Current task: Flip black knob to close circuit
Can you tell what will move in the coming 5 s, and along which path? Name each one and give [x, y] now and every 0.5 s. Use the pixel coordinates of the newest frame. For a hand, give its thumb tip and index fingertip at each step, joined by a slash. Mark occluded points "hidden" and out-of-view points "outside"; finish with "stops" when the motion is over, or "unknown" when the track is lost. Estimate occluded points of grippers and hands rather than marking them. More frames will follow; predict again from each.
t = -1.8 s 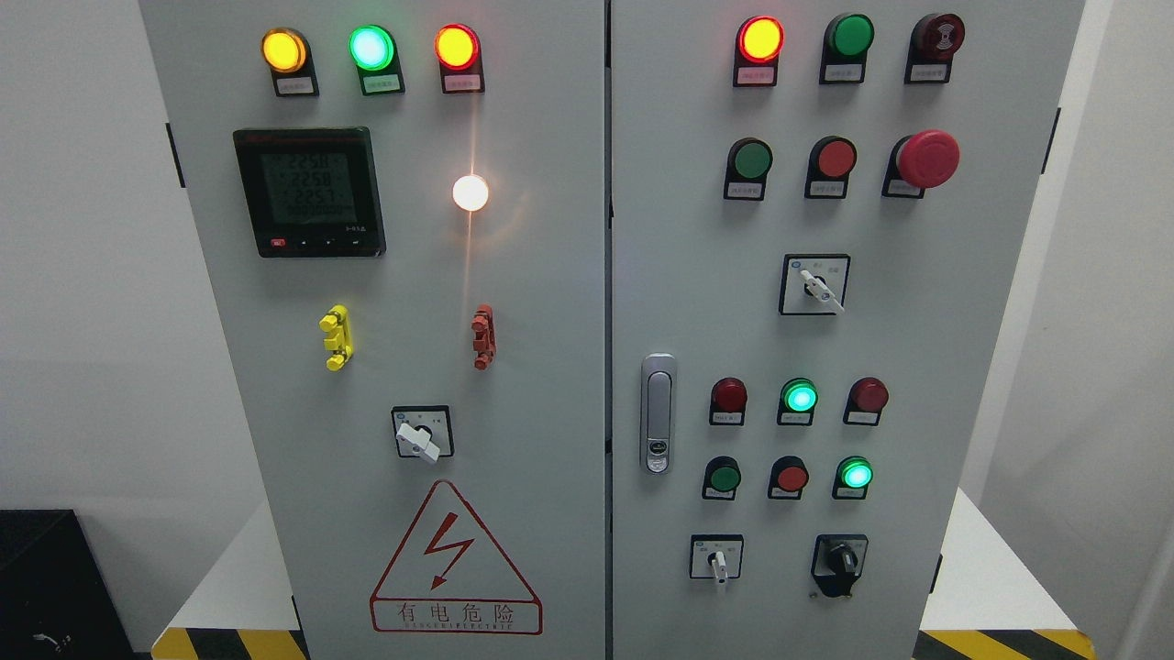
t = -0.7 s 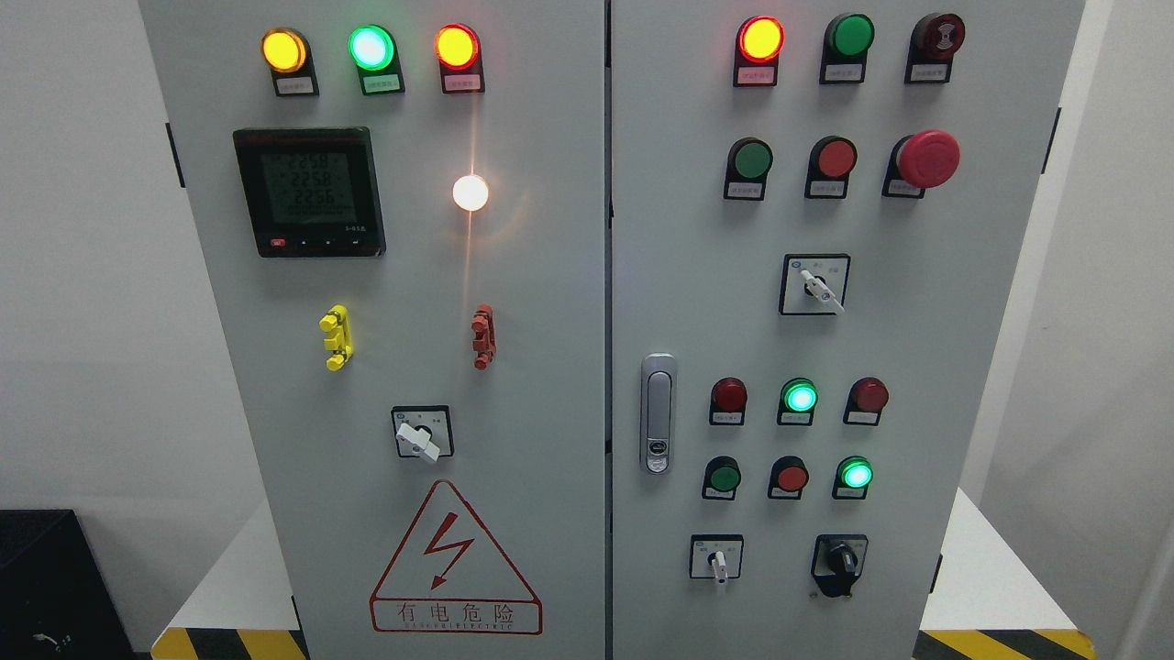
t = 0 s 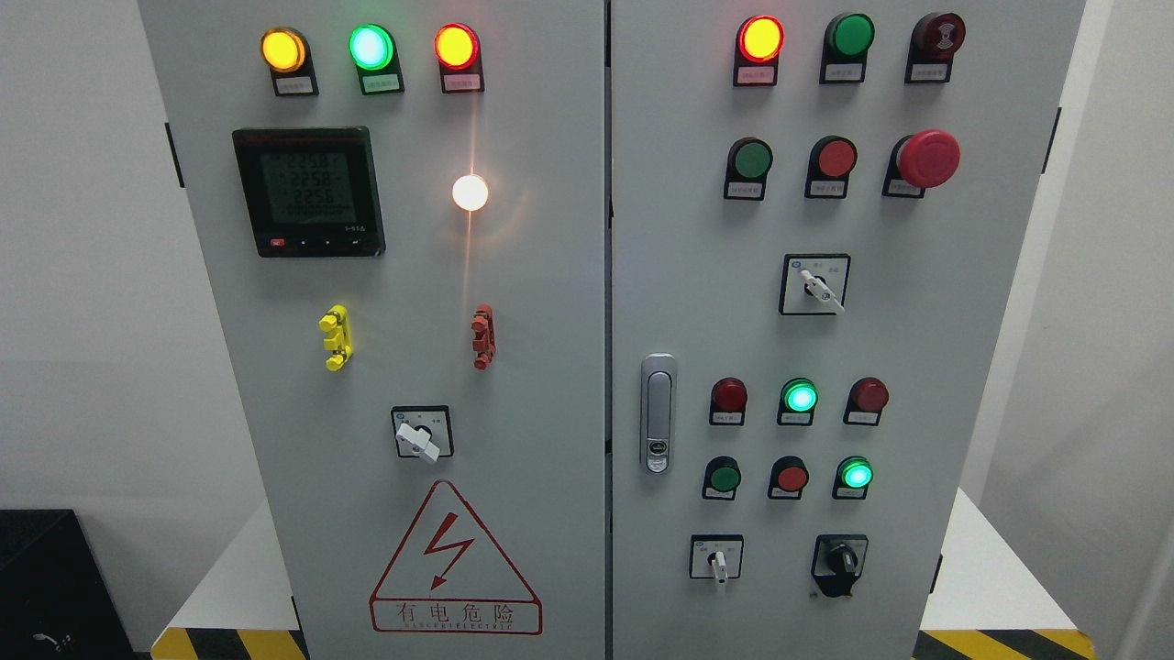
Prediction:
robot hand: outside outside outside outside outside outside [790, 642]/[860, 643] [801, 615]/[869, 619] [808, 598]/[878, 603] [816, 584]/[888, 590] [821, 575]/[894, 583]

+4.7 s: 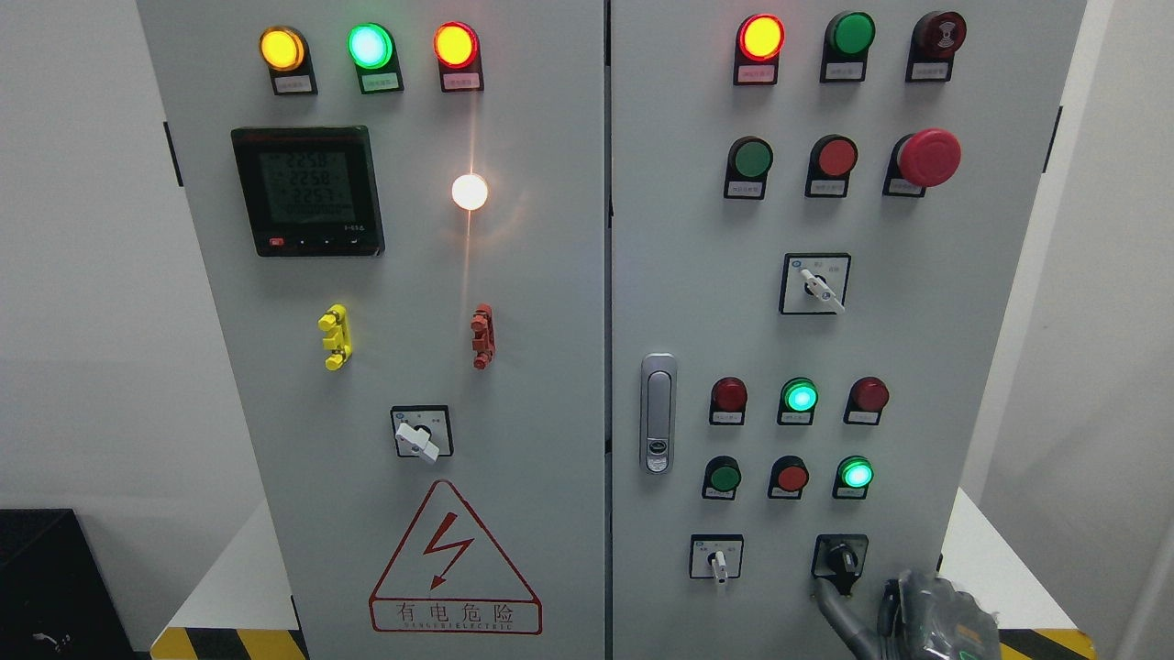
robot hand: [820, 579]/[892, 585] [822, 572]/[895, 581] [824, 572]/[897, 579] [833, 581]/[909, 582] [850, 589]/[922, 584] [853, 588]/[924, 583] [852, 587]/[923, 583] [843, 588]/[915, 585] [830, 590]/[903, 589] [817, 593]/[890, 592] [828, 603]/[895, 610]

